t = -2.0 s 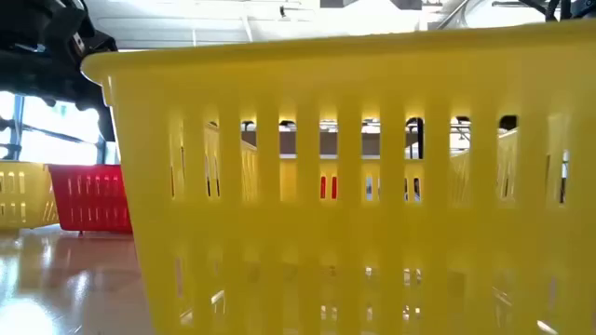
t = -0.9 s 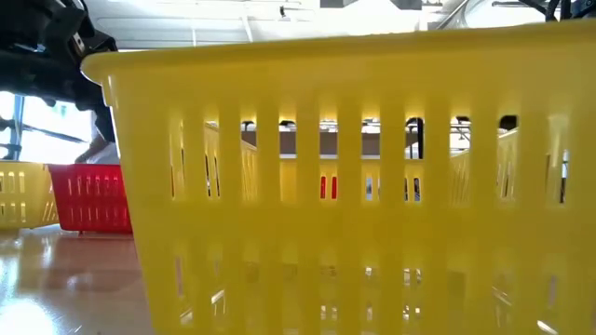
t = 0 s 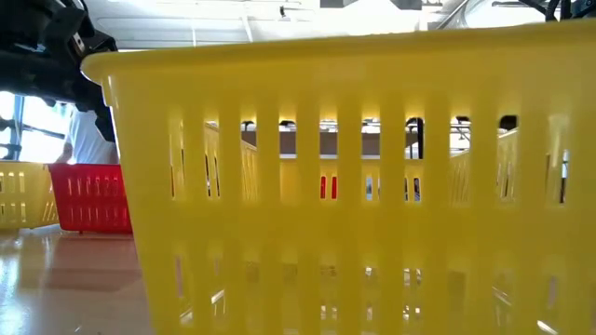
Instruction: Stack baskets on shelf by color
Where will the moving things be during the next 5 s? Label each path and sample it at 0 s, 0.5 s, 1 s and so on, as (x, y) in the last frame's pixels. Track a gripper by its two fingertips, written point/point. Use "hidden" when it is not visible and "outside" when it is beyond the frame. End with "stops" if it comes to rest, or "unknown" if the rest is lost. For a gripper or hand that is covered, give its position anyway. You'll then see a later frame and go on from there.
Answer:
left gripper: (140, 107)/(140, 121) (140, 107)/(140, 121) (149, 91)/(149, 104) (159, 28)/(156, 31) outside outside (245, 23)/(252, 40) (240, 85)/(248, 94) (255, 117)/(271, 121) (270, 149)/(293, 149) (281, 152)/(290, 152)

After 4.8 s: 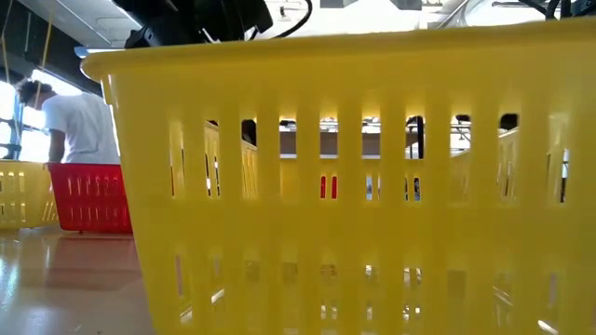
red plastic basket: (328, 188) (328, 188) (348, 73) hidden hidden (239, 113) (237, 119) stops
left gripper: (279, 154)/(291, 154) (284, 149)/(289, 149) (321, 54)/(326, 54) (272, 63)/(276, 63) (231, 75)/(235, 75) (223, 93)/(227, 93) (219, 100)/(223, 100) (212, 102)/(228, 102) (208, 102)/(231, 101) (203, 92)/(230, 89) (196, 71)/(226, 66)
right gripper: outside outside outside outside outside outside outside outside outside (470, 30)/(480, 39) (487, 48)/(505, 52)

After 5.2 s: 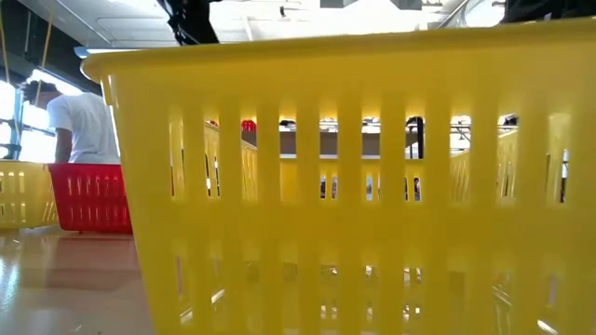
dark brown plastic basket: hidden hidden hidden hidden hidden hidden hidden (468, 117) (388, 52) hidden (372, 110)
left gripper: (194, 61)/(225, 56) (186, 48)/(227, 42) (181, 44)/(227, 37) (181, 44)/(227, 37) (181, 44)/(226, 38) (181, 44)/(225, 39) (181, 44)/(224, 39) (179, 46)/(221, 41) (168, 56)/(206, 52) (158, 62)/(196, 58) (156, 63)/(194, 60)
right gripper: (498, 61)/(521, 61) (512, 84)/(540, 84) (531, 102)/(559, 102) (549, 140)/(568, 140) (553, 143)/(566, 143) (557, 147)/(564, 147) (547, 135)/(551, 135) (500, 85)/(505, 85) (419, 22)/(423, 22) (401, 54)/(405, 54) (397, 86)/(401, 86)

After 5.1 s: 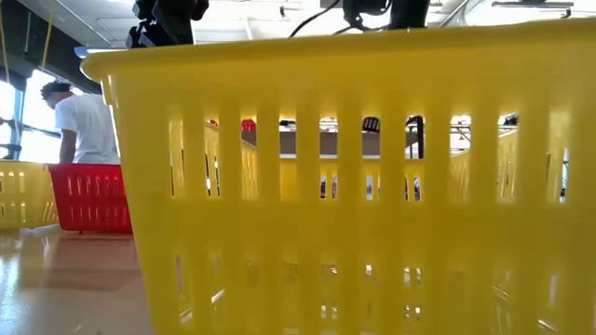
left gripper: (156, 63)/(194, 60) (156, 63)/(194, 60) (156, 63)/(194, 60) (156, 63)/(194, 60) (156, 63)/(194, 60) (153, 64)/(190, 60) (145, 65)/(181, 61) (145, 65)/(181, 61) (139, 66)/(171, 63) (101, 71)/(124, 70) (45, 81)/(58, 86)
right gripper: (396, 91)/(400, 91) (395, 93)/(400, 93) (395, 94)/(400, 94) (393, 96)/(398, 96) (387, 98)/(397, 98) (379, 98)/(397, 98) (378, 98)/(397, 98) (378, 98)/(397, 98) (375, 90)/(396, 90) (370, 66)/(394, 66) (367, 51)/(393, 51)

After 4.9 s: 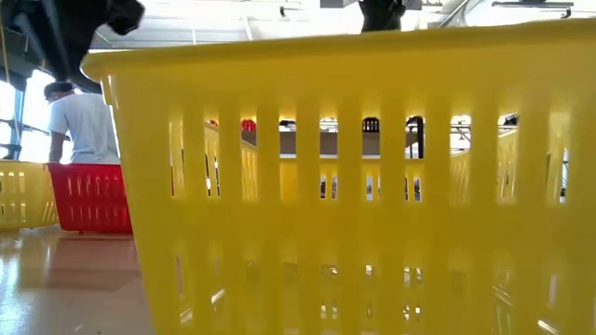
yellow plastic basket: (22, 195) (22, 195) (22, 195) (22, 195) (24, 194) (27, 188) (58, 84) (116, 78) hidden hidden hidden
left gripper: (56, 74)/(71, 82) (0, 107)/(5, 102) (0, 149)/(0, 149) (0, 172)/(0, 172) (0, 167)/(0, 167) (0, 154)/(0, 154) (26, 61)/(31, 61) (86, 63)/(90, 63) (144, 76)/(149, 76) (168, 90)/(172, 90) (187, 93)/(192, 93)
right gripper: (367, 51)/(393, 51) (367, 51)/(393, 51) (367, 51)/(393, 51) (367, 51)/(393, 51) (368, 51)/(394, 51) (368, 49)/(394, 49) (358, 33)/(380, 30) outside (177, 6)/(187, 7) (199, 23)/(221, 13) (210, 16)/(225, 33)

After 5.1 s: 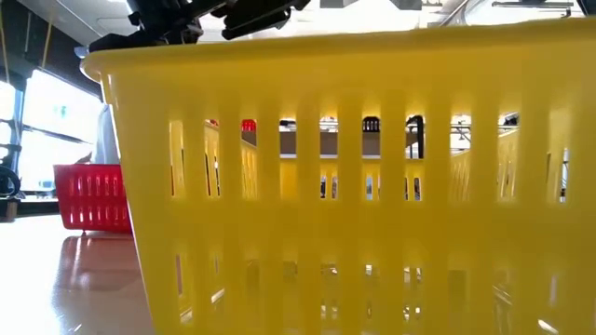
yellow plastic basket: hidden hidden hidden hidden hidden (280, 91) (290, 69) hidden hidden hidden hidden
left gripper: (191, 93)/(196, 93) (207, 90)/(211, 90) (219, 86)/(224, 86) (226, 84)/(231, 84) (232, 76)/(237, 75) (231, 61)/(238, 55) (223, 47)/(235, 37) (222, 43)/(232, 30) (220, 44)/(231, 31) (213, 46)/(227, 36) (204, 49)/(221, 40)
right gripper: (212, 14)/(224, 37) (230, 14)/(237, 41) (257, 49)/(276, 54) (272, 58)/(298, 61) (283, 65)/(300, 66) (291, 61)/(298, 61) (294, 44)/(299, 45) (308, 49)/(313, 50) (319, 69)/(323, 69) (322, 81)/(327, 81) (324, 89)/(329, 89)

